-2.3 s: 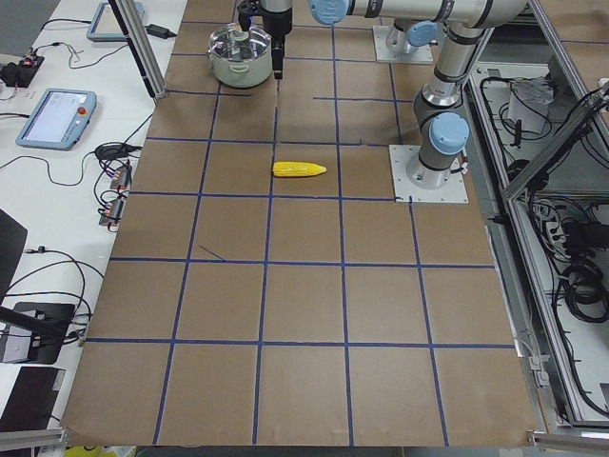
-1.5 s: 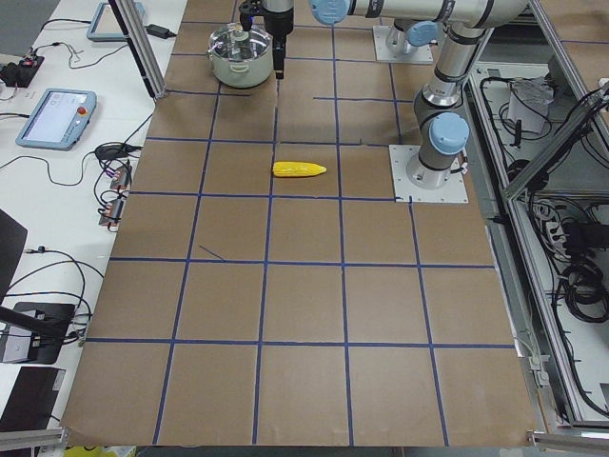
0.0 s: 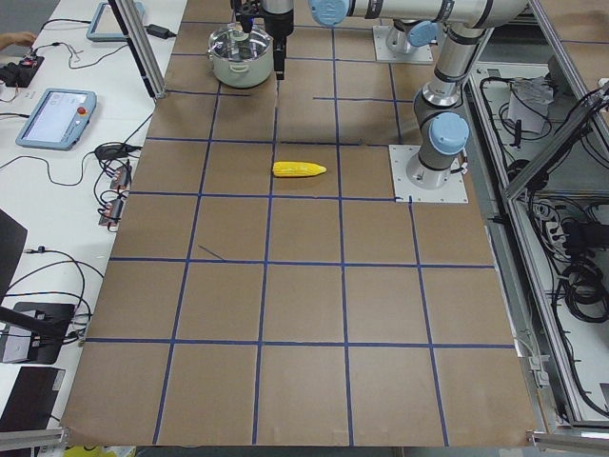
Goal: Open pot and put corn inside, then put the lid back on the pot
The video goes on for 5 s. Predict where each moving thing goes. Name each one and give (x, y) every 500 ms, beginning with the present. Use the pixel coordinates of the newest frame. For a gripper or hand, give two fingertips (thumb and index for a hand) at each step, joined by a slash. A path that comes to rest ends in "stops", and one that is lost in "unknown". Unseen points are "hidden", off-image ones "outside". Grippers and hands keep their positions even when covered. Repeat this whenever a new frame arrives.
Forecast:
yellow corn cob: (298, 169) (298, 169) (298, 169) (298, 169) (298, 169) (298, 169) (298, 169) (298, 169) (297, 168) (296, 167) (290, 153)
glass pot lid with knob: (239, 42) (239, 42) (239, 42) hidden hidden hidden hidden (274, 1) stops
left gripper: (238, 22)/(238, 16) (239, 30)/(239, 25) (240, 38)/(240, 32) outside outside outside outside outside outside outside outside
right gripper: (280, 80)/(280, 74) (280, 80)/(280, 74) (280, 80)/(280, 74) (280, 80)/(280, 74) (281, 80)/(281, 74) (282, 85)/(282, 80) (282, 116)/(282, 110) (283, 146)/(283, 139) (282, 155)/(283, 148) (282, 163)/(283, 155) (275, 156)/(276, 148)
human hand: (29, 45)/(37, 40) (27, 50)/(34, 48) (26, 55)/(30, 54) outside outside outside outside outside outside outside outside

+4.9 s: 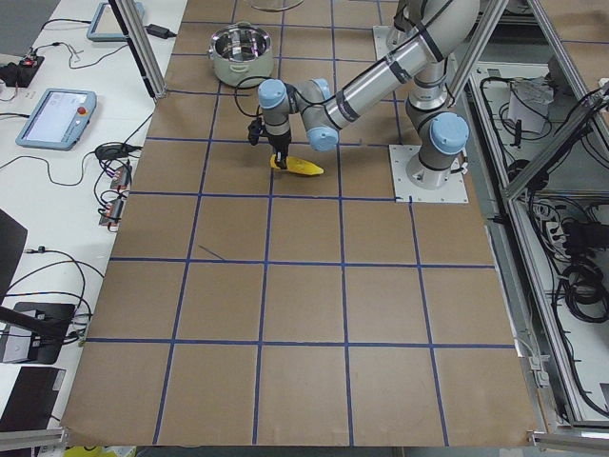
yellow corn cob: (296, 166) (274, 122) (252, 77) (239, 49) (236, 40) (239, 49) stops
glass pot lid with knob: (274, 1) hidden hidden hidden hidden hidden hidden (252, 24) (244, 31) (236, 37) (236, 38)
left gripper: outside outside outside outside outside outside outside (252, 19)/(252, 14) (245, 27)/(245, 22) (238, 34)/(238, 29) (238, 34)/(238, 29)
right gripper: (282, 169)/(283, 161) (260, 124)/(261, 116) (238, 78)/(239, 71) (226, 50)/(228, 42) (220, 41)/(221, 33) (217, 48)/(219, 40) (221, 58)/(223, 50) (231, 69)/(231, 62) (254, 74)/(254, 68) (274, 76)/(274, 71) (276, 77)/(276, 71)

